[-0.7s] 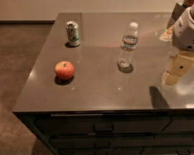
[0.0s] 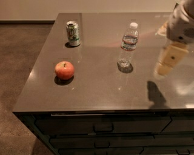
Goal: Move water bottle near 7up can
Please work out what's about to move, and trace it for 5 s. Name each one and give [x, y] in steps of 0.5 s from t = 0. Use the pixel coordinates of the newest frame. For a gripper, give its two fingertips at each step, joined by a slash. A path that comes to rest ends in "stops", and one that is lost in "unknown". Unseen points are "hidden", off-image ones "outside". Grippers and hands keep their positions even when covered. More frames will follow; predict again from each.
clear plastic water bottle: [129, 45] [129, 45] [129, 45] [129, 45] [129, 45] [129, 44] [125, 38] [117, 29] [107, 25] [98, 24] [90, 27]
robot gripper: [158, 76]/[157, 33] [145, 65]/[147, 31] [131, 54]/[137, 28] [122, 46]/[129, 27] [120, 44]/[126, 32] [118, 41]/[124, 34] [114, 34]/[120, 27] [107, 25]/[113, 19] [97, 21]/[104, 15] [88, 21]/[94, 15] [81, 24]/[88, 18]

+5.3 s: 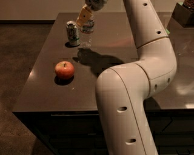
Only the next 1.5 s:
clear plastic water bottle: [87, 29] [86, 32] [86, 33] [84, 32]
robot gripper: [77, 26]/[84, 20] [77, 30]/[84, 23] [76, 31]/[83, 25] [74, 31]/[82, 24]

